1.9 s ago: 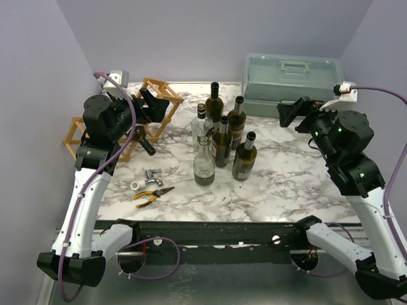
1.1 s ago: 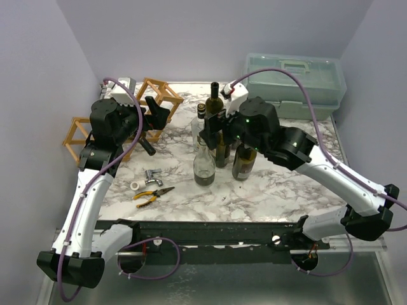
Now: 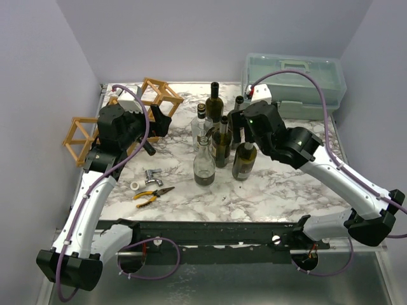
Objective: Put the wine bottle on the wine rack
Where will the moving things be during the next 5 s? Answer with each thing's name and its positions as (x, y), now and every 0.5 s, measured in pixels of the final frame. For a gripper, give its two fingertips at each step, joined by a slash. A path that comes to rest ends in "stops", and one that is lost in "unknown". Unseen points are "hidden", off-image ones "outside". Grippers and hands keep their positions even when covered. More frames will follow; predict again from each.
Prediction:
green wine bottle with brown label: (244, 159) (244, 159) (244, 160) (243, 163) (230, 179) (206, 185) (184, 162) (177, 147) (181, 146) (174, 138) (168, 140)
robot's left gripper: (148, 116)/(171, 118) (150, 117)/(172, 119) (154, 117)/(175, 119) (160, 112)/(180, 115) (179, 111)/(194, 117) (183, 119)/(196, 127) (184, 129)/(194, 144) (182, 132)/(194, 149) (187, 137)/(197, 154) (174, 127)/(186, 146) (168, 130)/(178, 149)
robot's right gripper: (236, 127)/(261, 122) (240, 142)/(258, 137) (240, 144)/(248, 141) (246, 145)/(253, 143) (232, 158)/(237, 156) (217, 159)/(221, 157) (202, 134)/(206, 133) (196, 117)/(200, 118) (198, 119)/(202, 119) (196, 131)/(205, 127) (200, 142)/(216, 128)

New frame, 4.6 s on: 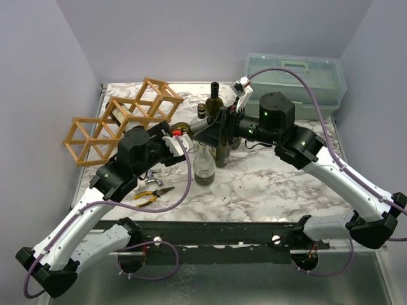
green wine bottle with brown label: (172, 135) (167, 141) (170, 144) (172, 146) (175, 150) (176, 154) (177, 159) (182, 158) (185, 165) (185, 168) (180, 166)
robot's left gripper: (171, 127)/(182, 146) (169, 131)/(177, 150) (173, 133)/(178, 152) (176, 134)/(179, 154) (177, 139)/(179, 164) (154, 134)/(172, 161) (143, 106)/(171, 113) (108, 110)/(126, 103) (113, 109)/(125, 103) (121, 109)/(124, 108) (124, 105)/(126, 105)
robot's right gripper: (196, 137)/(207, 130) (200, 141)/(215, 127) (196, 161)/(208, 148) (193, 167)/(203, 156) (196, 169)/(199, 165) (198, 172)/(203, 169) (197, 177)/(202, 175) (203, 179)/(207, 176) (207, 183)/(212, 179) (204, 188)/(209, 184) (198, 188)/(203, 185)

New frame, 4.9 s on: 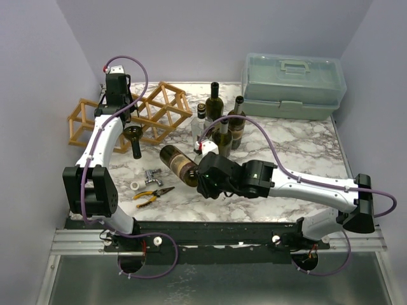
green wine bottle with brown label: (182, 168) (170, 161) (163, 156) (156, 149) (156, 150) (163, 147) (160, 145) (157, 141) (156, 136) (154, 130) (154, 128)
robot's right gripper: (200, 188)/(205, 184) (182, 185)/(189, 182) (175, 181)/(181, 178) (165, 175)/(171, 173) (164, 175)/(170, 173) (169, 172)/(175, 170) (169, 170)/(175, 168) (165, 161)/(171, 159) (160, 153)/(165, 151) (156, 147)/(162, 146) (161, 152)/(167, 150)

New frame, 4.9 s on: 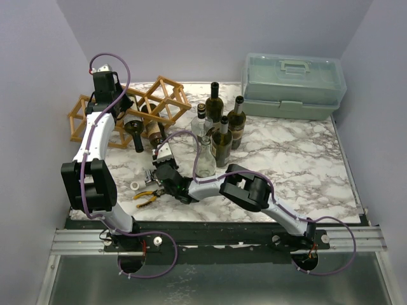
green wine bottle with brown label: (155, 129) (153, 123) stops
green wine bottle with brown label: (221, 144) (221, 144) (221, 144) (221, 144) (221, 144) (221, 144) (221, 144) (221, 144) (222, 144) (225, 145) (248, 135)
robot's left gripper: (128, 103)/(130, 102) (129, 103)/(131, 102) (129, 103)/(131, 102) (128, 103)/(131, 102) (125, 106)/(134, 101) (120, 112)/(137, 104) (115, 108)/(134, 100) (137, 103)/(157, 101) (165, 103)/(184, 107) (169, 104)/(187, 109) (174, 105)/(191, 108)
robot's right gripper: (161, 153)/(167, 151) (156, 140)/(161, 139) (155, 137)/(161, 136) (155, 143)/(167, 138) (148, 145)/(167, 138) (142, 153)/(162, 142) (141, 145)/(161, 129) (196, 102)/(222, 95) (214, 119)/(236, 114) (223, 125)/(229, 124) (256, 119)/(263, 119)

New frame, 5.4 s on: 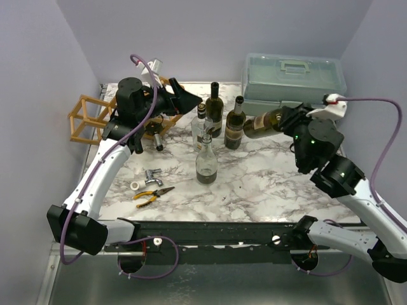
green wine bottle with brown label: (270, 123) (264, 96) (256, 80) (246, 82) (243, 87) (241, 98) (238, 108) (244, 116) (259, 115) (271, 104) (263, 102)
robot's left gripper: (188, 99)/(202, 99) (225, 86)/(234, 81) (242, 77)/(245, 66) (243, 66)/(241, 60) (238, 67)/(242, 60) (235, 77)/(242, 74) (246, 91)/(253, 91) (250, 97)/(258, 99) (222, 90)/(232, 97) (245, 141)/(253, 151) (252, 145)/(254, 148)
robot's right gripper: (287, 106)/(295, 109) (317, 82)/(319, 87) (290, 82)/(289, 86) (283, 85)/(282, 90) (244, 128)/(266, 126) (233, 146)/(250, 133) (222, 125)/(241, 117) (225, 120)/(240, 116) (242, 114)/(255, 116) (249, 102)/(260, 104) (250, 101)/(259, 105)

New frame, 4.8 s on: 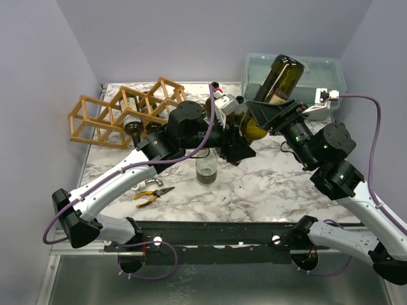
green wine bottle with brown label: (151, 121) (151, 121) hidden hidden (151, 121) (151, 121) (152, 121) (153, 120) (154, 118) (155, 115) (156, 114)
green wine bottle with brown label: (271, 103) (250, 100) (211, 90) (152, 89) (112, 112) (92, 137) (115, 160) (122, 157) (127, 154) (127, 150) (127, 145)
wooden wine rack: (129, 113) (129, 113) (129, 113) (129, 113) (129, 113) (129, 113) (129, 113) (130, 111) (132, 109) (133, 106) (134, 105)
dark wine bottle with white label: (132, 120) (132, 120) (132, 120) (132, 120) (132, 120) (132, 120) (132, 120) (132, 119) (133, 116) (135, 113) (136, 112)
robot's left gripper: (249, 144)/(255, 152) (245, 143)/(249, 147) (215, 133)/(221, 136) (150, 125)/(159, 126) (125, 149)/(133, 148) (113, 165)/(119, 161) (133, 183)/(138, 178) (136, 177)/(141, 172) (138, 174)/(143, 170) (138, 170)/(143, 167) (136, 170)/(141, 167)
robot's right gripper: (249, 101)/(260, 105) (244, 101)/(254, 105) (245, 92)/(260, 97) (245, 97)/(263, 99) (207, 115)/(227, 109) (208, 117)/(228, 109) (215, 118)/(234, 109) (221, 119)/(239, 110) stops

